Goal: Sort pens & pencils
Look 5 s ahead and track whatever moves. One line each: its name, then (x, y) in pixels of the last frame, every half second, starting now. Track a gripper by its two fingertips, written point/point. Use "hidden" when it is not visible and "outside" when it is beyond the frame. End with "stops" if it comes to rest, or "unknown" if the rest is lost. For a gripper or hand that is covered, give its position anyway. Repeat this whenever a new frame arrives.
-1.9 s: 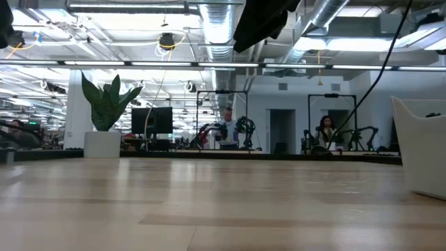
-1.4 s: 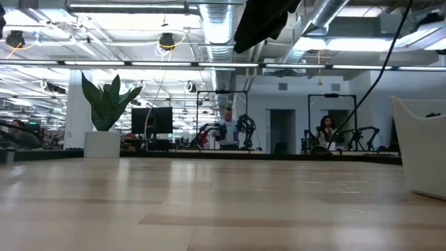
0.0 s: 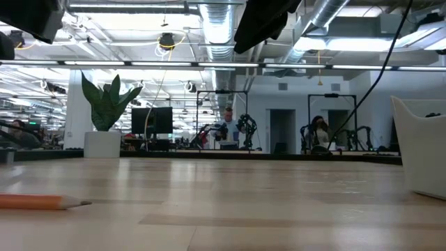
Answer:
robot's left gripper: outside outside (66, 46)/(27, 34) (68, 46)/(31, 36) (61, 49)/(9, 35) (14, 53)/outside outside outside outside outside outside

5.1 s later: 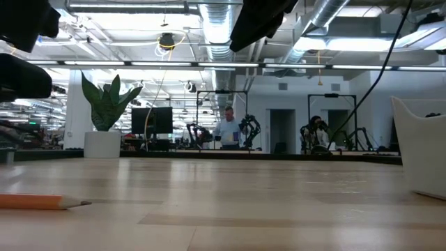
orange pencil: (39, 202) (39, 202) (40, 202) (40, 203) (39, 204) (38, 204) (39, 202) (43, 193) (47, 184) (88, 101) (155, 35)
robot's left gripper: outside outside outside outside outside outside outside outside outside (43, 97)/(42, 97) (134, 32)/(133, 33)
robot's right gripper: (234, 41)/(234, 50) (234, 41)/(234, 50) (234, 41)/(234, 50) (234, 41)/(234, 50) (234, 41)/(234, 50) (235, 42)/(234, 51) (234, 42)/(233, 51) (232, 44)/(232, 53) (237, 48)/(236, 56) (255, 58)/(254, 66) outside

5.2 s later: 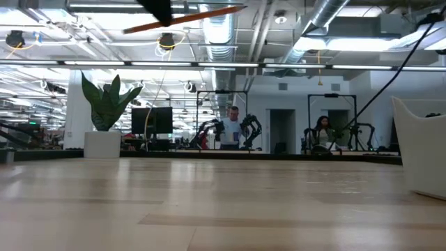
orange pencil: (184, 19) (215, 14) hidden hidden hidden hidden hidden hidden hidden hidden hidden
robot's left gripper: (166, 24)/(166, 24) (203, 16)/(203, 17) (220, 1)/(219, 1) outside outside outside outside outside stops

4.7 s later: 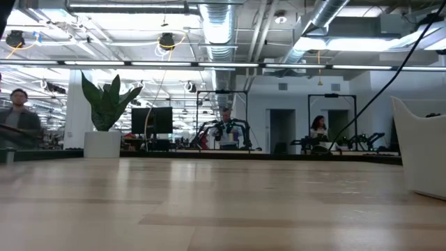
orange pencil: hidden hidden hidden hidden hidden (289, 10) (338, 6) hidden hidden hidden hidden
robot's left gripper: outside outside outside outside outside outside (199, 34)/(198, 37) (215, 48)/(217, 50) (215, 48)/(217, 50) (220, 46)/(225, 46) (223, 45)/(232, 42)
robot's right gripper: outside outside outside outside outside outside/(312, 1) outside outside outside stops

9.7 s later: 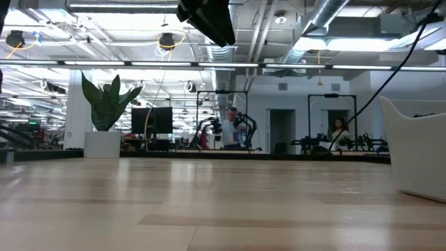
robot's left gripper: (224, 45)/(231, 43) (224, 45)/(230, 43) (225, 43)/(231, 42) outside outside outside outside (119, 5)/(126, 1) (110, 34)/(116, 29) (111, 53)/(116, 47) (110, 68)/(115, 63)
robot's right gripper: outside outside outside outside outside outside/(268, 3) (289, 12)/(292, 15) (317, 11)/(320, 14) (334, 27)/(337, 30) (347, 30)/(348, 34) (349, 41)/(350, 45)

